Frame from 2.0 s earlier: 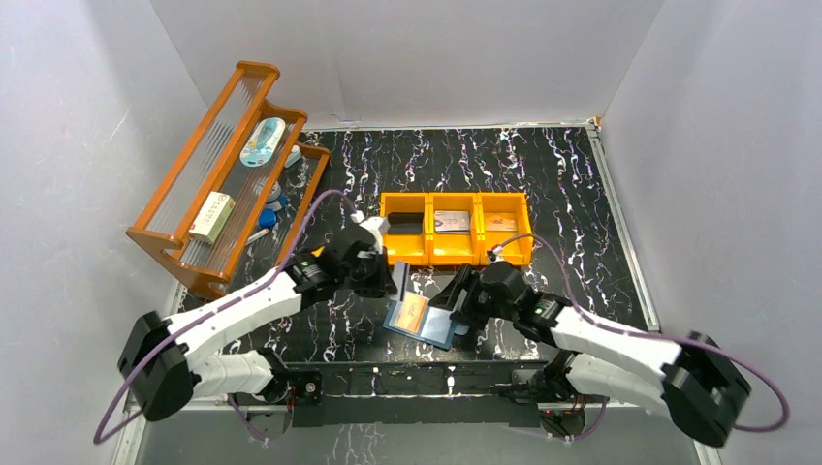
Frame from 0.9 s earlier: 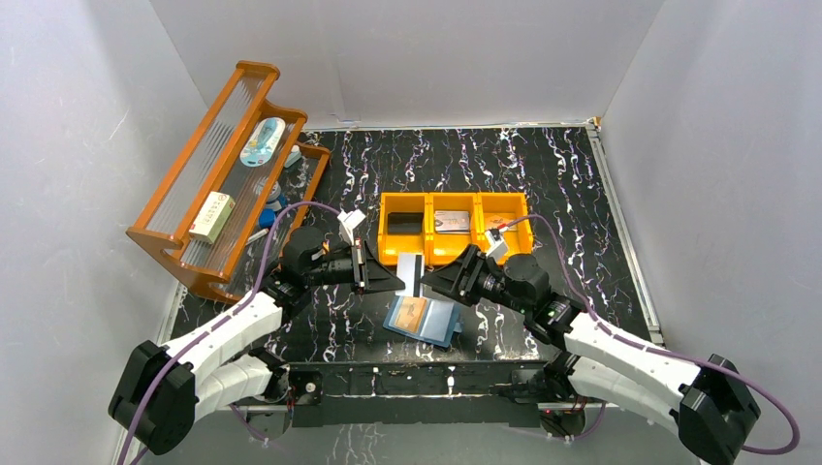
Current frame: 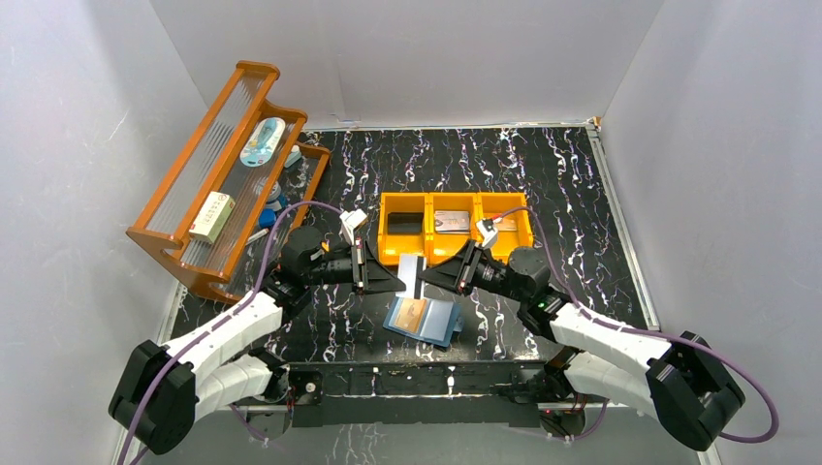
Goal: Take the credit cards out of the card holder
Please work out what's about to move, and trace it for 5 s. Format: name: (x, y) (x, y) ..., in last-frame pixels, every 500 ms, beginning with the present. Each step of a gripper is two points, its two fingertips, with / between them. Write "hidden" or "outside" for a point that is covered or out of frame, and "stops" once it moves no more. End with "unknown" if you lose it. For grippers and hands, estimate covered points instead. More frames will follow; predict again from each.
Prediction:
silver card with black stripe: (411, 276) (411, 277) (412, 275) (412, 276) (424, 269) (440, 245) (451, 227) (450, 224) (449, 224) (448, 224) hidden
left gripper: (406, 288)/(405, 284) (406, 289)/(405, 285) (407, 287)/(406, 283) (407, 289)/(406, 285) (397, 284)/(370, 244) (362, 288)/(349, 245) (340, 289)/(336, 244) (348, 285)/(344, 241) stops
right gripper: (424, 279)/(420, 275) (424, 281)/(421, 277) (421, 280)/(420, 276) (421, 281)/(420, 277) (432, 273)/(430, 269) (447, 250)/(445, 246) (455, 231)/(454, 226) (448, 222)/(447, 217) (446, 225)/(444, 220) stops

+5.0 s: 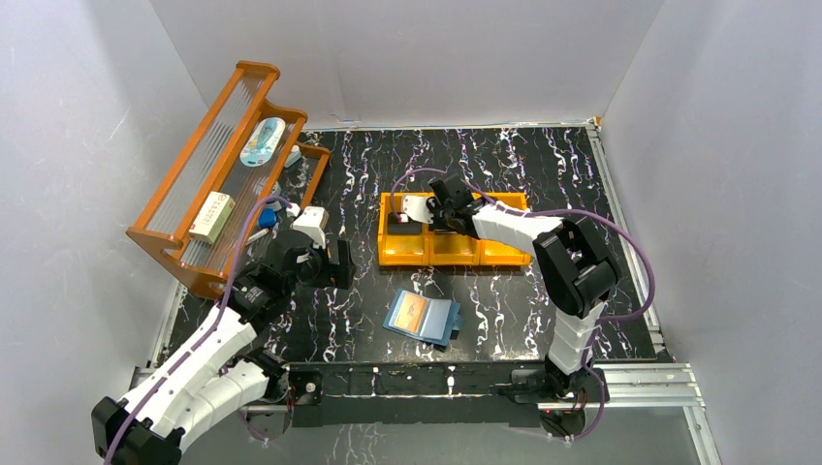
left gripper: (349, 286)/(345, 241) (351, 288)/(347, 242) (352, 288)/(348, 243) (352, 289)/(348, 243) (351, 290)/(347, 244) (351, 290)/(347, 244) (362, 292)/(356, 248) (387, 298)/(371, 255) (396, 310)/(387, 270) (401, 313)/(397, 275) (406, 316)/(407, 280)
right gripper: (441, 227)/(439, 221) (441, 230)/(439, 218) (442, 231)/(441, 216) (431, 249)/(433, 226) (420, 269)/(425, 236) (409, 289)/(418, 248) (414, 313)/(422, 280) (416, 317)/(429, 292) (416, 314)/(425, 299) (417, 317)/(424, 304) (417, 320)/(423, 310)

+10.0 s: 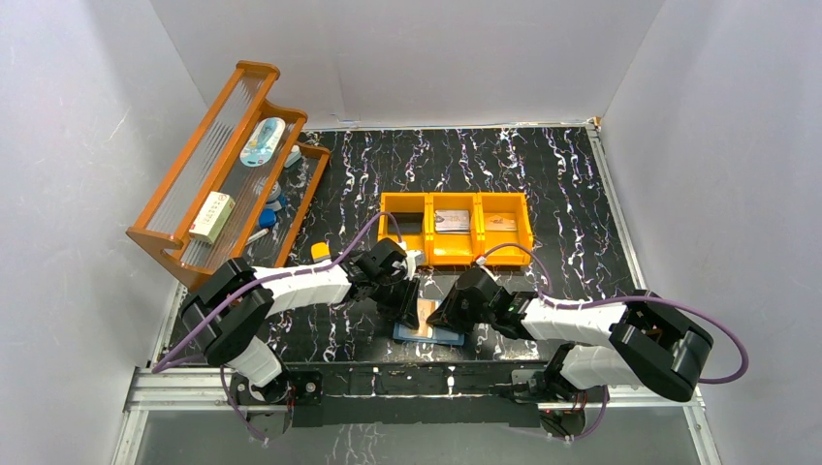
gold credit card: (424, 319) (426, 319) (428, 320) (428, 320) (437, 321) (439, 321) (439, 321) (441, 317) (445, 309) (449, 301) (456, 273)
right gripper: (428, 322)/(430, 319) (431, 322)/(434, 319) (433, 322)/(435, 319) (434, 324)/(437, 320) (444, 326)/(446, 322) (444, 326)/(447, 322) (444, 324)/(447, 320) (443, 320)/(445, 316) (446, 312)/(449, 309) (450, 305)/(452, 301) (458, 274)/(460, 270)

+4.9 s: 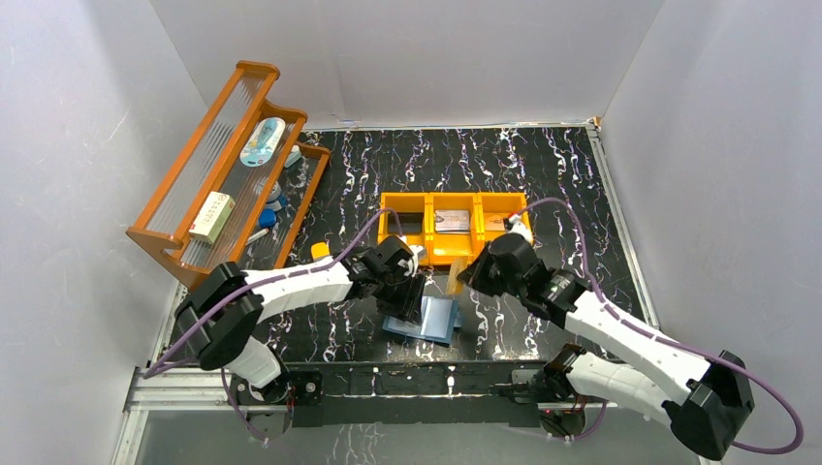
gold credit card: (456, 277) (457, 245) (446, 228) (435, 225) (431, 222) (452, 214) (477, 219) (484, 223) stops
left gripper: (419, 322)/(424, 285) (379, 298)/(380, 255) (357, 288)/(357, 241) stops
right gripper: (457, 279)/(460, 275) (459, 248)/(459, 243) (450, 230)/(447, 226) (440, 227)/(437, 223) (436, 225)/(435, 220) (455, 217)/(453, 212) (478, 221)/(477, 216) stops

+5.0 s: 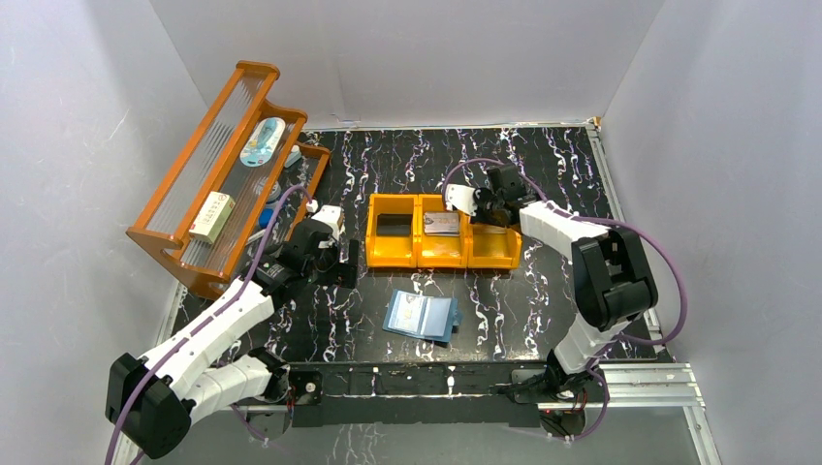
right gripper: (480, 224)/(480, 218) (478, 226)/(479, 216) (478, 231)/(481, 210) (489, 224)/(471, 202) (500, 228)/(470, 217) (472, 270)/(442, 256) (433, 295)/(408, 284) (415, 309)/(392, 302) stops

